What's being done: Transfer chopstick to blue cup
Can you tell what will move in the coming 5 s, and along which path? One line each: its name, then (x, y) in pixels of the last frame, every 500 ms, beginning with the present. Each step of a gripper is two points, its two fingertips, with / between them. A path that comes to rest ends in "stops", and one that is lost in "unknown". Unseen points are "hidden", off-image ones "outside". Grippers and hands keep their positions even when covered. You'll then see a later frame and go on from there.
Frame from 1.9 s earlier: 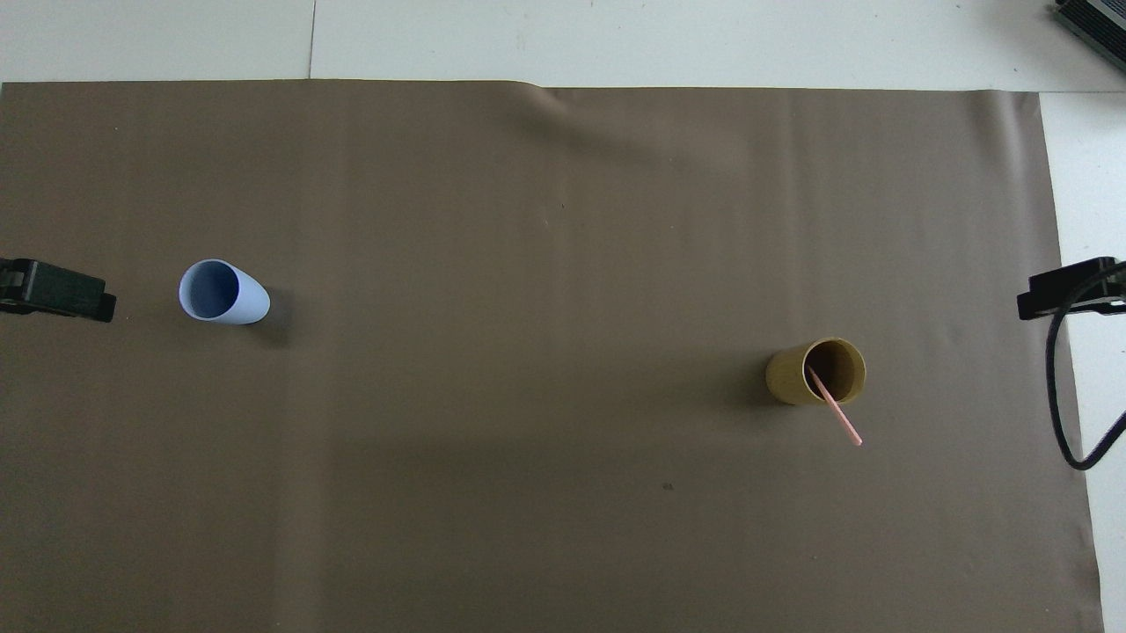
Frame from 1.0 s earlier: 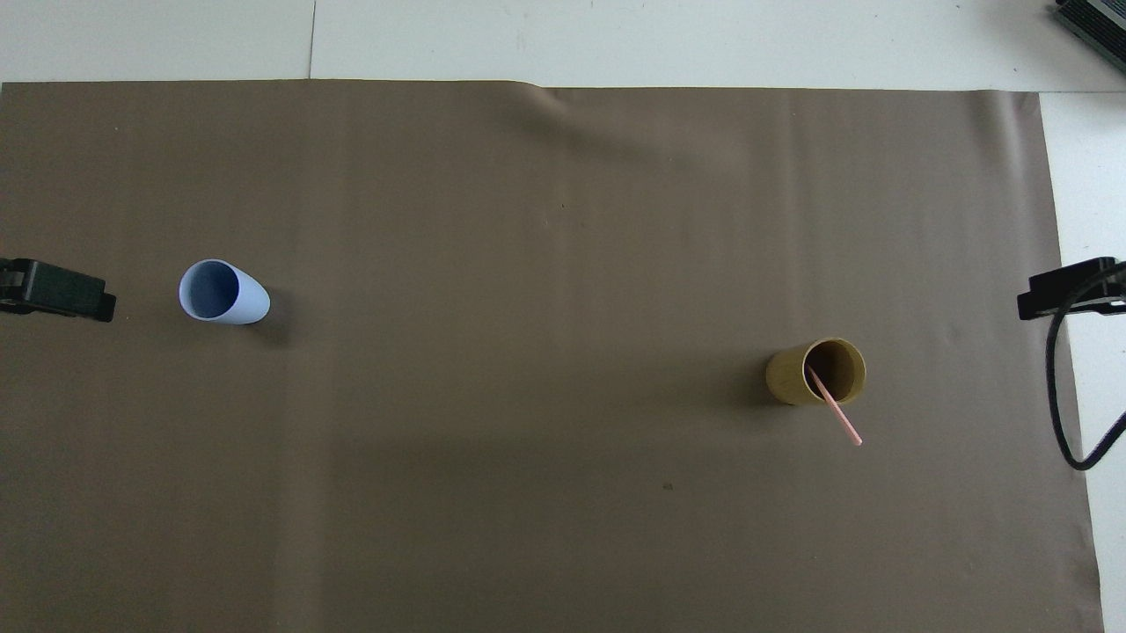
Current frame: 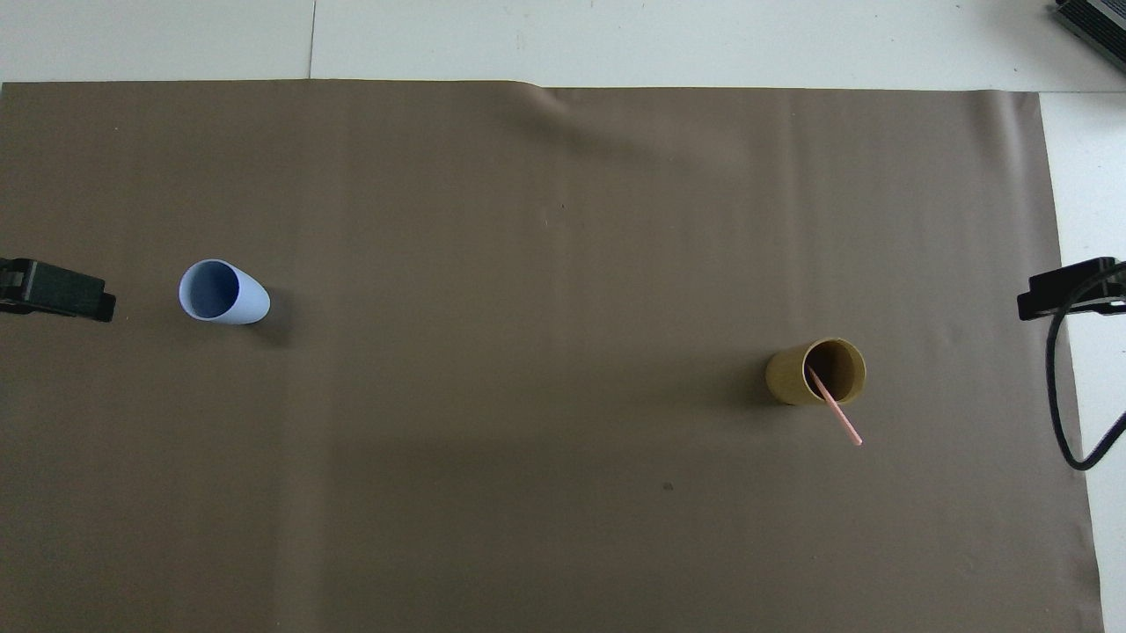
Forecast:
robot's left gripper: (100, 306)/outside (100, 306)/outside (100, 306)/outside (100, 306)/outside (100, 282)/outside (104, 285)/(8, 275) (142, 286)/(58, 278) (191, 286)/(118, 280) (201, 283)/(135, 278) (206, 297)/(176, 295) (196, 297)/(193, 297)

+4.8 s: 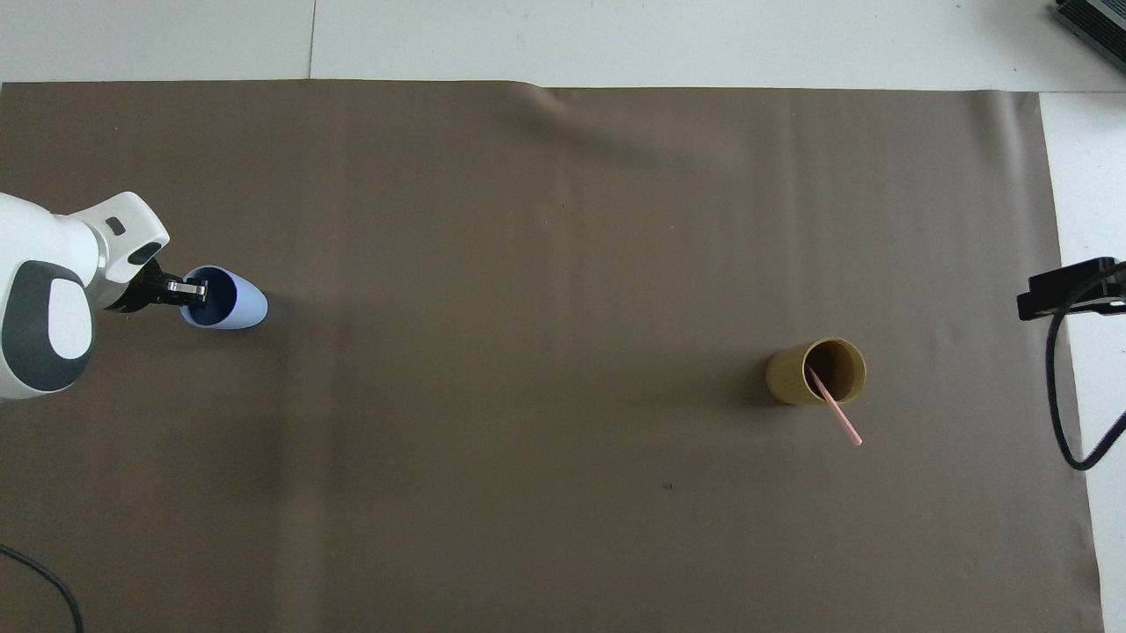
blue cup: (223, 297) (222, 292) (300, 295) (463, 334) (567, 363) (577, 360) stops
pink chopstick: (832, 403) (832, 403) (832, 403) (832, 403) (832, 403) (832, 403) (832, 403) (822, 401) (824, 394) (831, 382) (861, 374)
mustard yellow cup: (816, 373) (816, 373) (816, 373) (816, 373) (816, 373) (816, 373) (816, 373) (790, 371) (786, 364) (789, 352) (794, 344)
robot's left gripper: (196, 297)/(193, 297) (193, 291)/(190, 291) (269, 292)/(265, 292) (439, 334)/(435, 334) (537, 361)/(534, 362) (559, 360)/(556, 360) (575, 339)/(527, 343) (496, 305)/(418, 312) (280, 248)/(186, 246) (112, 278)/(9, 271) (89, 316)/outside
robot's right gripper: outside/(1028, 307) outside/(1028, 307) (1117, 327)/(1014, 327) (1049, 351)/(956, 354) (929, 384)/(848, 388) (899, 413)/(824, 418) (884, 433)/(827, 436) (844, 439)/(837, 440) (846, 431)/(839, 431) (850, 423)/(843, 423) (878, 415)/(870, 414)

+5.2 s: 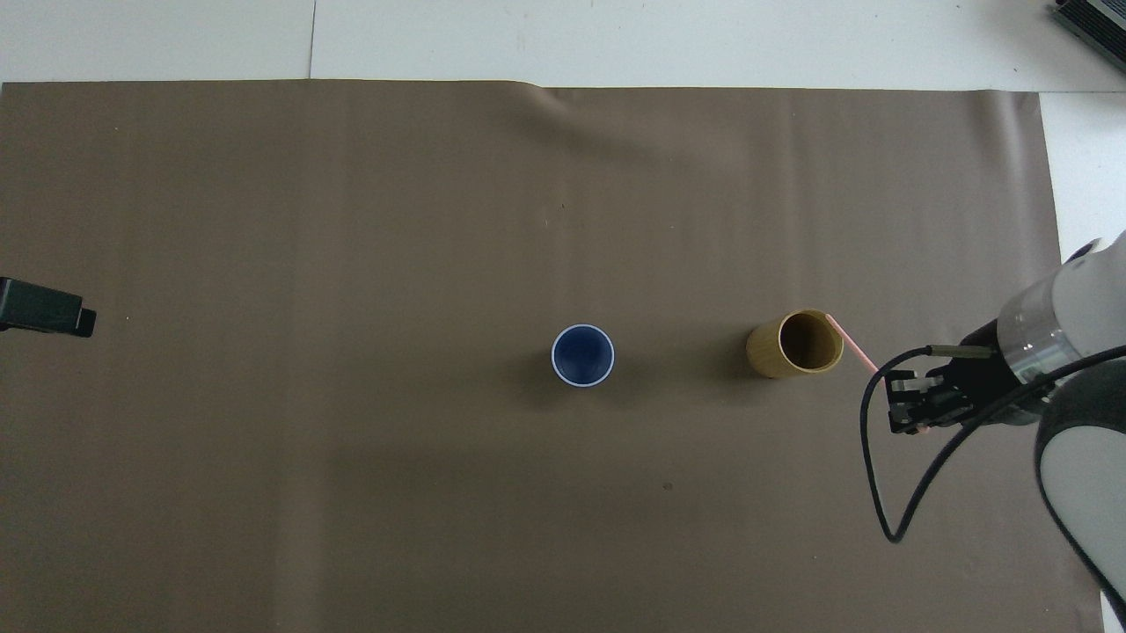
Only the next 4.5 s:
pink chopstick: (878, 373) (804, 393) (657, 386) (587, 387) (579, 392) stops
robot's right gripper: (902, 423)/(894, 422) (852, 452)/(844, 450) (665, 441)/(656, 438) (582, 431)/(574, 428) (578, 435)/(571, 432) (590, 430)/(553, 412) (677, 375)/(596, 351) (801, 304)/(714, 289) (950, 289)/(857, 274) outside/(1024, 300)

